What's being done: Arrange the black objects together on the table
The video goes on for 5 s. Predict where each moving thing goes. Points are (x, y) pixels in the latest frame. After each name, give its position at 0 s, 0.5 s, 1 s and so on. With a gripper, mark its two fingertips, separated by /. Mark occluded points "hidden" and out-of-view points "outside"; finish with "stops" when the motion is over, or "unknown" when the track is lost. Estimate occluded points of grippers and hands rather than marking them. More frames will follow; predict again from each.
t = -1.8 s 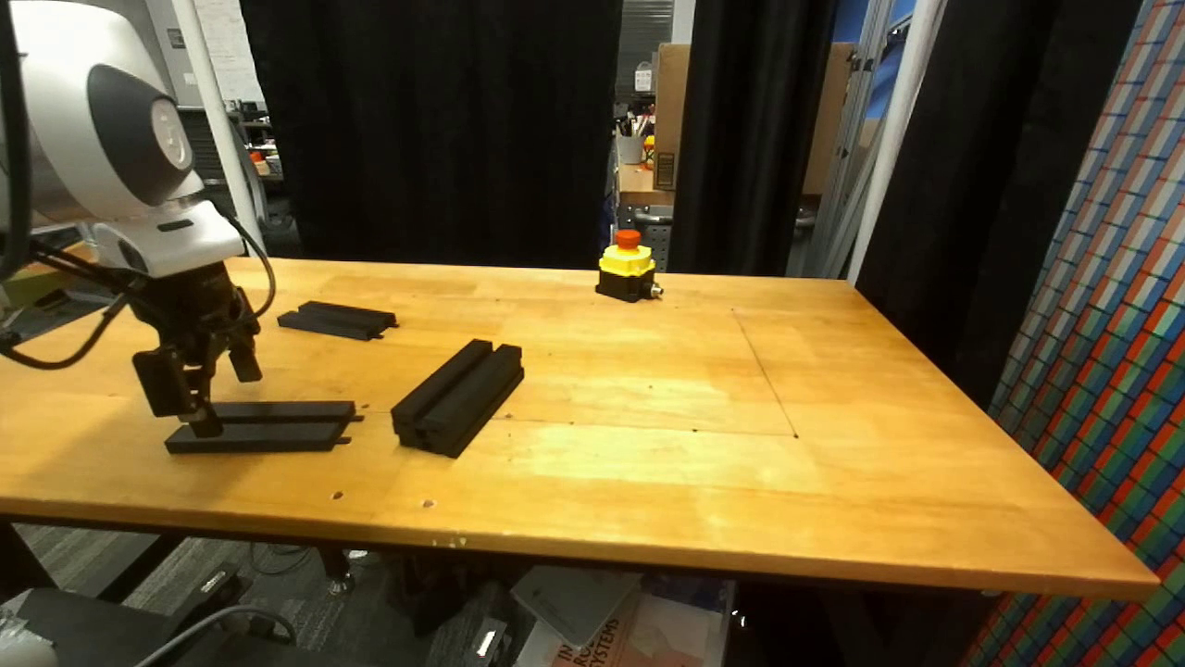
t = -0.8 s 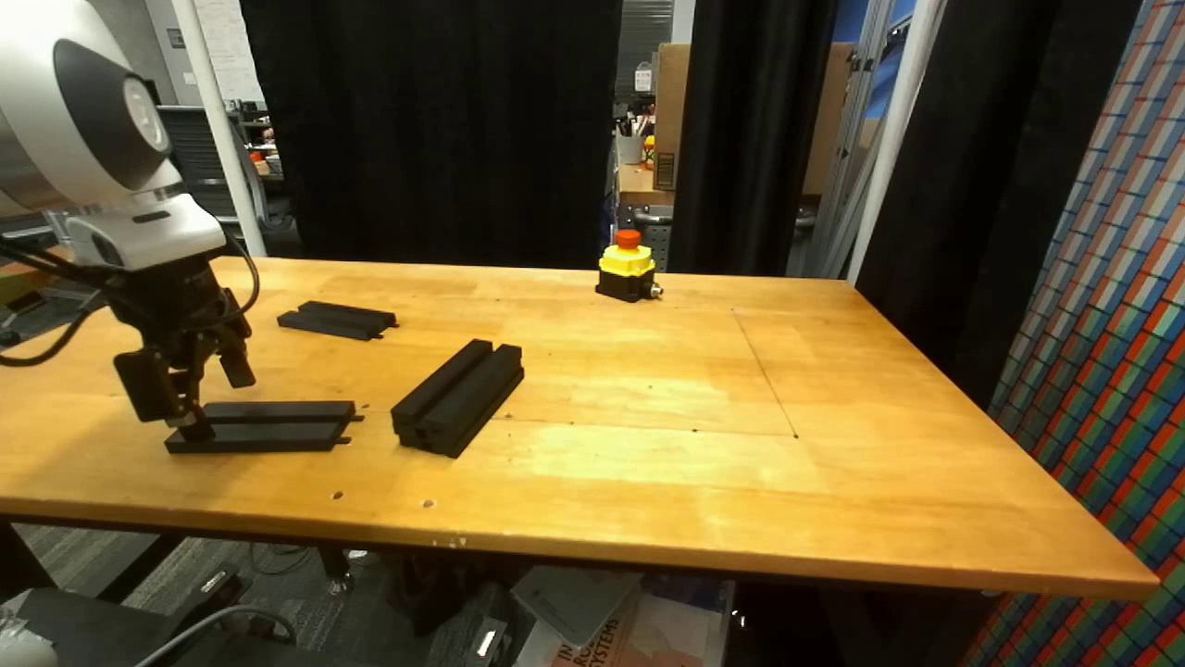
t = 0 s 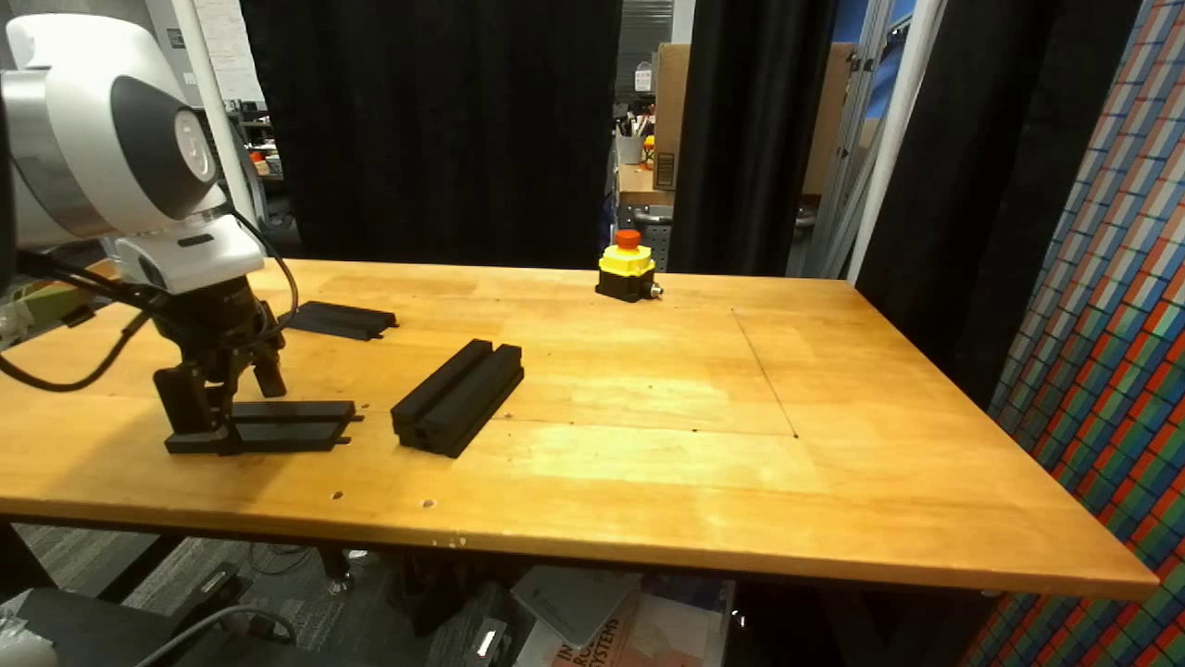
black grooved rail: (261, 426) (261, 423) (257, 422) (273, 396) (342, 353) (410, 337) (439, 342) (452, 354) (459, 362) stops
gripper: (237, 450)/(275, 396) (251, 450)/(279, 409) (251, 445)/(264, 408) (277, 416)/(262, 389) (364, 360)/(324, 346) (446, 340)/(395, 331) (473, 348)/(418, 342) (490, 362)/(434, 355) (498, 370)/(443, 362) stops

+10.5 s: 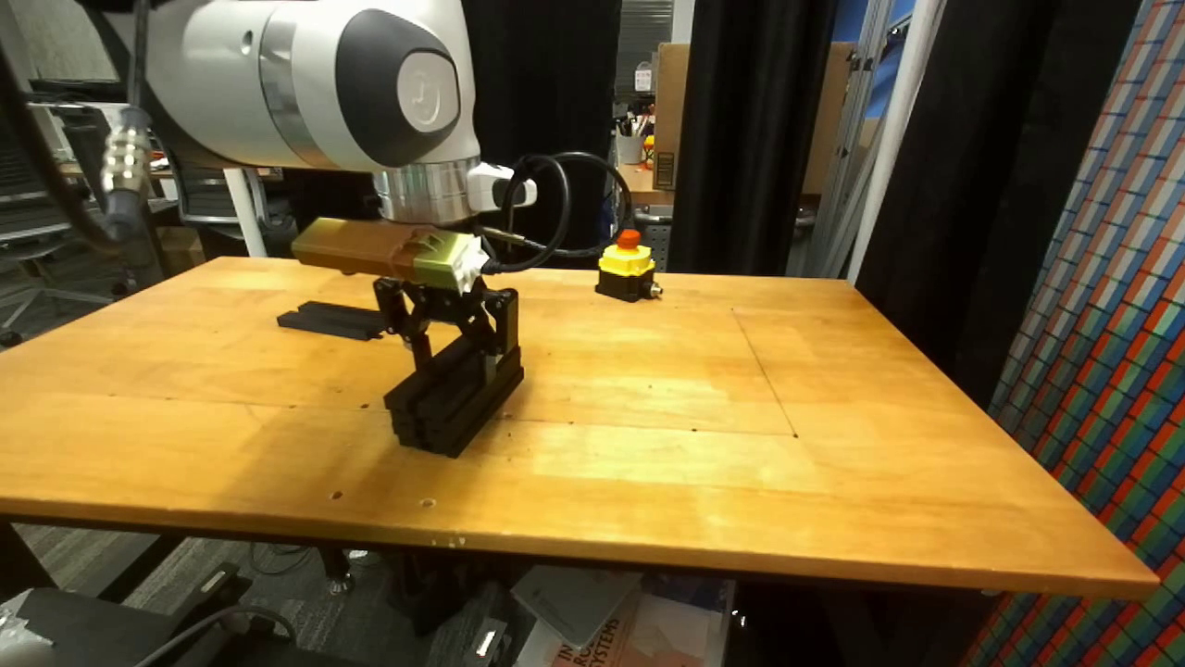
gripper: (488, 380)/(429, 370) (496, 371)/(421, 362) (439, 327)/(366, 324) (349, 306)/(269, 316) (336, 298)/(258, 320) (359, 293)/(298, 321) (362, 297)/(311, 325) (367, 304)/(318, 331) (372, 310)/(325, 335) (367, 314)/(330, 331) (373, 305)/(334, 322)

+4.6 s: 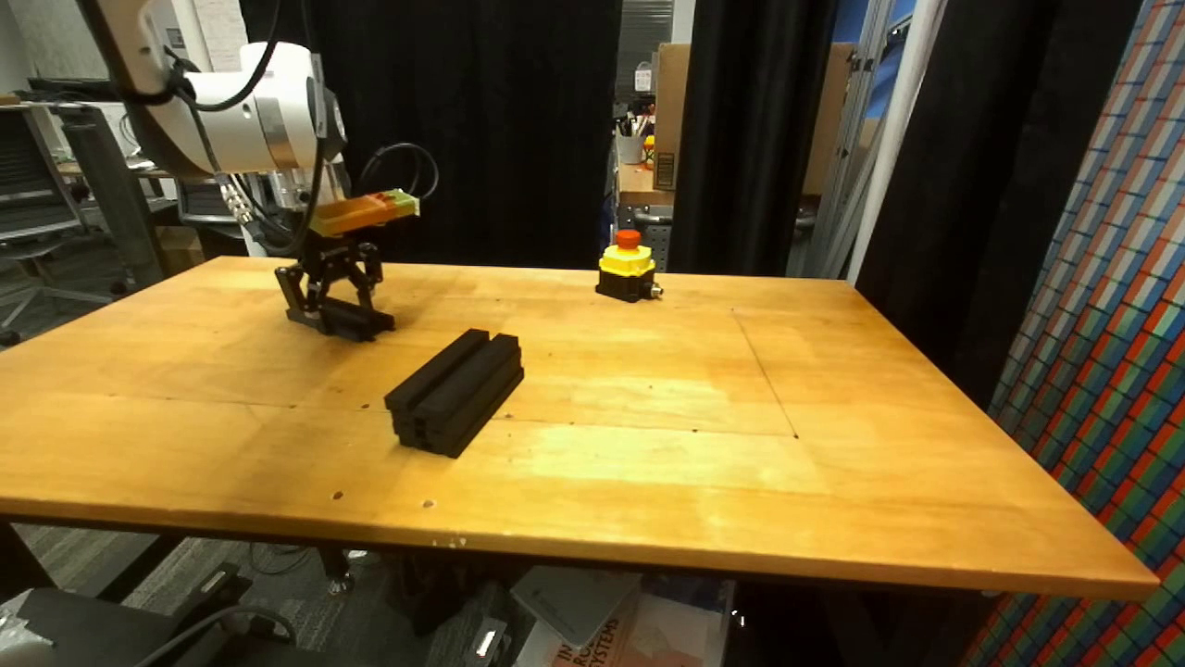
black grooved rail: (341, 319) (350, 302) (368, 294) (390, 294) (406, 307) (431, 321) (442, 333) (444, 345) (447, 354) (452, 353) (456, 358)
gripper: (368, 314)/(330, 331) (375, 301)/(334, 317) (399, 291)/(347, 302) (428, 297)/(368, 300) (441, 311)/(382, 307) (463, 331)/(409, 326) (474, 348)/(420, 342) (473, 355)/(419, 349) (474, 365)/(421, 358) (480, 362)/(428, 356) (485, 362)/(432, 357)

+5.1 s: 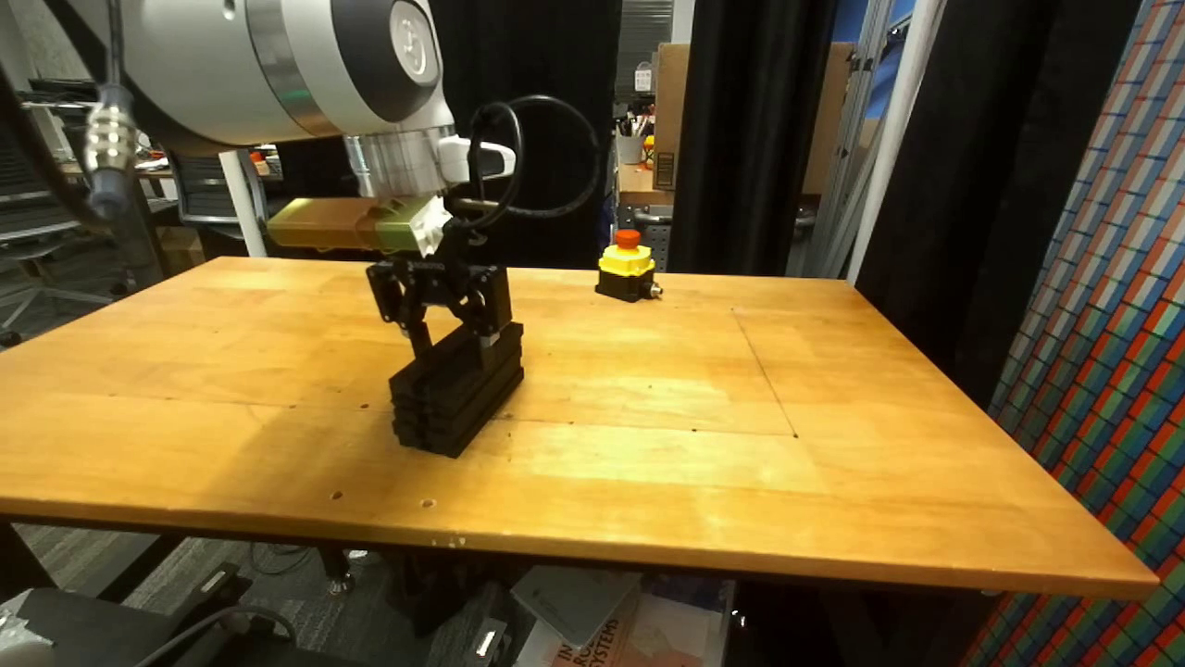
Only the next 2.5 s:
gripper: (488, 364)/(430, 358) (496, 370)/(425, 363) (474, 358)/(399, 353) (354, 309)/(262, 307) (221, 194)/(108, 191) outside

